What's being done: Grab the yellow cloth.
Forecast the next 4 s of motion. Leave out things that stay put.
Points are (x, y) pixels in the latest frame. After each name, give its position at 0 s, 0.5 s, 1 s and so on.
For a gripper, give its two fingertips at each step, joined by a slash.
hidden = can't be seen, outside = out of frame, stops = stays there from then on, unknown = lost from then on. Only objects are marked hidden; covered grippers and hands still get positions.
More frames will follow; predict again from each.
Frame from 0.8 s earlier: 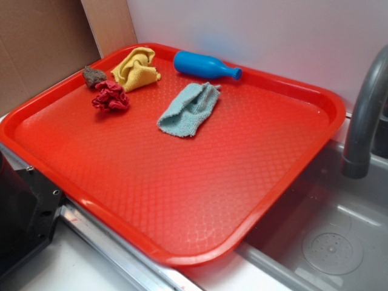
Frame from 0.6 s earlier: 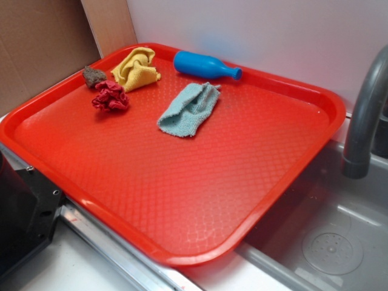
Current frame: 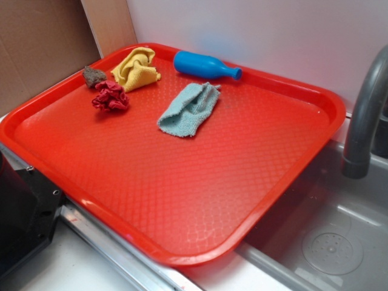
yellow cloth: (135, 70) (135, 70) (135, 70) (135, 70) (136, 71) (136, 71) (125, 53) (107, 30) (87, 13)
robot's right gripper: outside (45, 11)/(88, 6) (84, 35)/(121, 29) (111, 51)/(144, 48) (129, 61)/(158, 62) (137, 66)/(151, 66) (134, 60)/(146, 61) (116, 31)/(130, 30) (88, 8)/(102, 6)

